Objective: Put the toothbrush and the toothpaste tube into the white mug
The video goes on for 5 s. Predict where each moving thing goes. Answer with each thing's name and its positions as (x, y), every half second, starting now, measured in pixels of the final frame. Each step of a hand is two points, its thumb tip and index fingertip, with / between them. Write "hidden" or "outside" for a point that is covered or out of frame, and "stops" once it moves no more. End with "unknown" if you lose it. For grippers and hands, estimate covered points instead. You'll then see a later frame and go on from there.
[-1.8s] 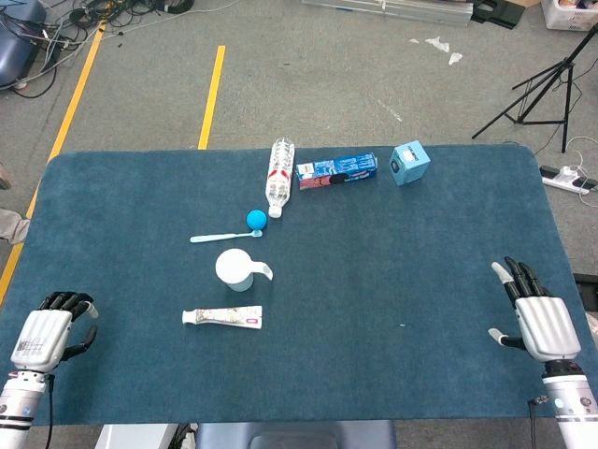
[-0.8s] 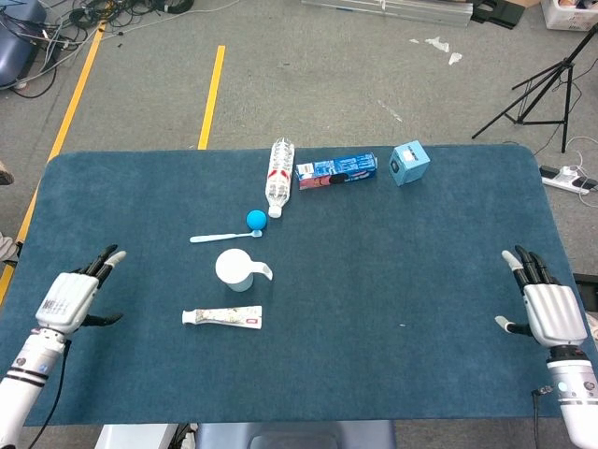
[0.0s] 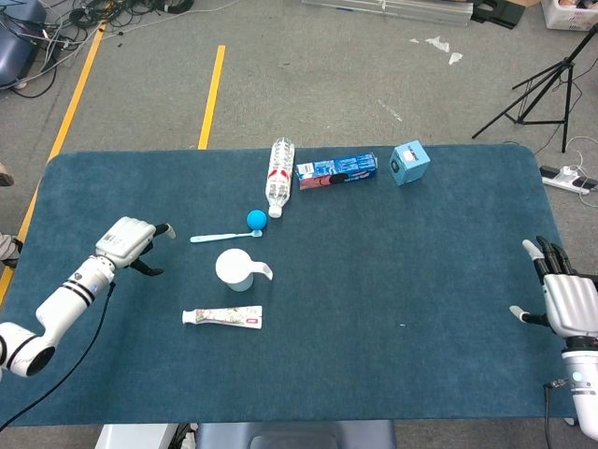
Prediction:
left robot hand: (162, 271)/(173, 236) (179, 257)/(186, 230) (192, 250)/(198, 223) (197, 248)/(200, 224) (202, 249)/(203, 228) (203, 248)/(202, 229) (203, 246)/(201, 230) (204, 245)/(202, 233) (205, 247)/(202, 235) stops
right robot hand: (512, 309)/(524, 242) (523, 301)/(540, 236) (528, 298)/(548, 233) (529, 298)/(549, 233) stops

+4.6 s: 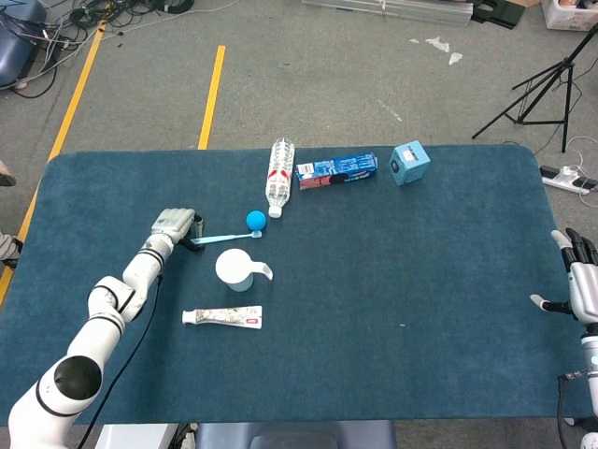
light blue toothbrush: (225, 238) (225, 233) (226, 233) (230, 235) (230, 235) (221, 231) (197, 229) (178, 228) (176, 234) (180, 242) (192, 256)
small blue ball: (256, 221) (251, 206) (241, 202) (238, 203) stops
left robot hand: (203, 246)/(199, 238) (203, 246)/(198, 238) (205, 246)/(199, 238) (206, 248)/(202, 239) (206, 247)/(202, 238) (198, 241)/(194, 232) (185, 240)/(180, 232) (175, 241)/(168, 234) (174, 245)/(167, 239) (180, 250)/(171, 245) (194, 259)/(181, 254)
right robot hand: (532, 297)/(553, 232) (533, 297)/(554, 232) (532, 297)/(552, 232) (528, 299)/(548, 234) (523, 300)/(541, 236) (516, 304)/(531, 238) (510, 308)/(522, 241) (506, 309)/(516, 244) (504, 311)/(514, 245) stops

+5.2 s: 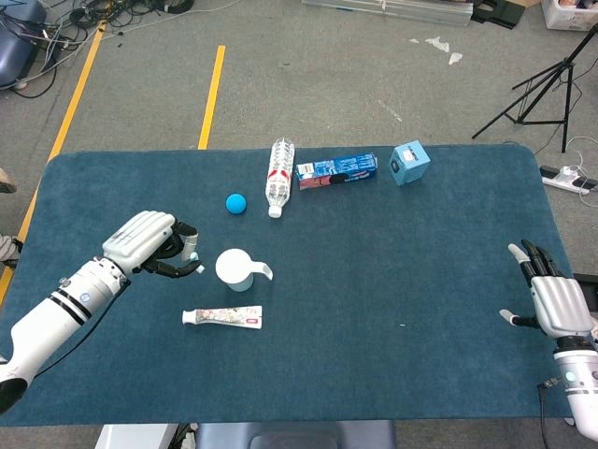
light blue toothbrush: (197, 263) (212, 262) (230, 261) (245, 257) (250, 258) (249, 258) (239, 261) (249, 270) stops
left robot hand: (200, 263)/(186, 258) (224, 265)/(210, 262) (248, 262)/(234, 258) (262, 254)/(248, 252) (267, 256)/(253, 255) (265, 254)/(251, 254) (253, 258)/(241, 255) (244, 272)/(240, 259) (223, 287)/(226, 260) (190, 308)/(197, 273) (168, 326)/(177, 283)

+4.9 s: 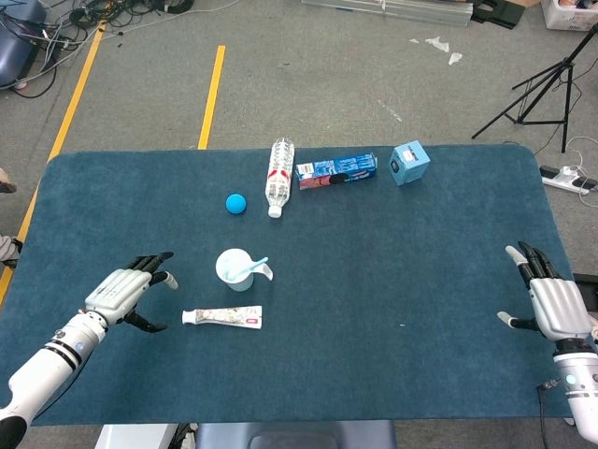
left robot hand: (166, 326)/(176, 286) (176, 322)/(183, 272) (172, 312)/(178, 263) (178, 323)/(180, 297) (189, 327)/(194, 301) (194, 326)/(198, 301) (199, 325)/(201, 303) (205, 326)/(203, 306) (206, 327)/(205, 307) (206, 324)/(203, 309) (196, 323)/(193, 309)

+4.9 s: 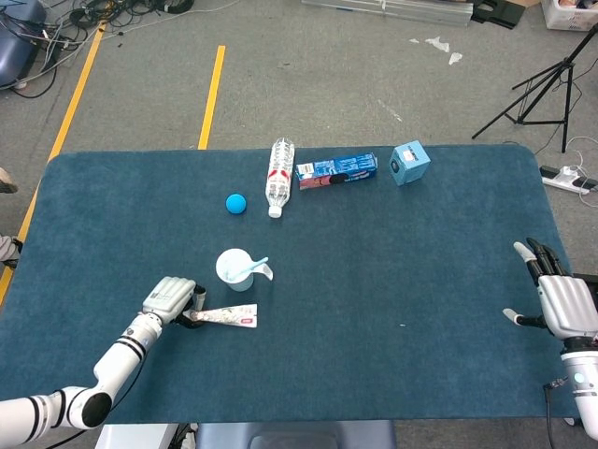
light blue toothbrush: (248, 268) (248, 268) (248, 268) (248, 268) (248, 268) (248, 268) (247, 268) (247, 269) (244, 268) (249, 266) (245, 255)
white toothpaste tube: (221, 316) (195, 313) (174, 305) (178, 282) (192, 269) (203, 264) (206, 266) (211, 267) (216, 269) (224, 268) (228, 267)
left robot hand: (201, 324)/(198, 310) (177, 321)/(173, 307) (158, 313)/(154, 300) (163, 290)/(158, 276) (179, 278)/(175, 264) (191, 272)/(189, 258) (195, 274)/(193, 259) (200, 273)/(199, 259) (206, 274)/(206, 259) (216, 272)/(217, 256) (221, 269)/(223, 253)

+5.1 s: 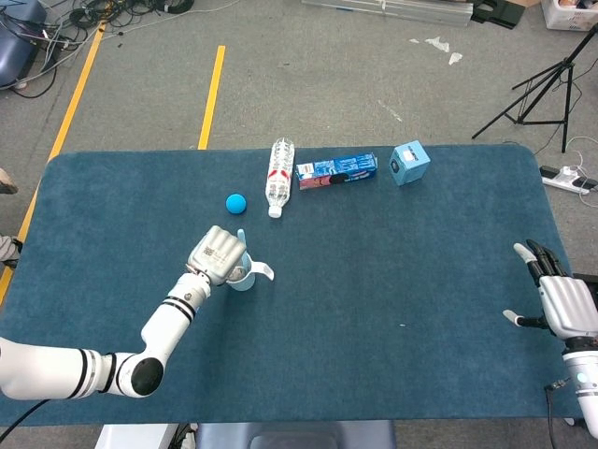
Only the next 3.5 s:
light blue toothbrush: (244, 253) (250, 255) (255, 257) stops
left robot hand: (221, 268)/(223, 253) (224, 268)/(228, 251) (226, 268)/(243, 247) (222, 266)/(248, 239) (206, 274)/(228, 234) (170, 283)/(186, 232) (122, 306)/(126, 252) (93, 322)/(88, 277)

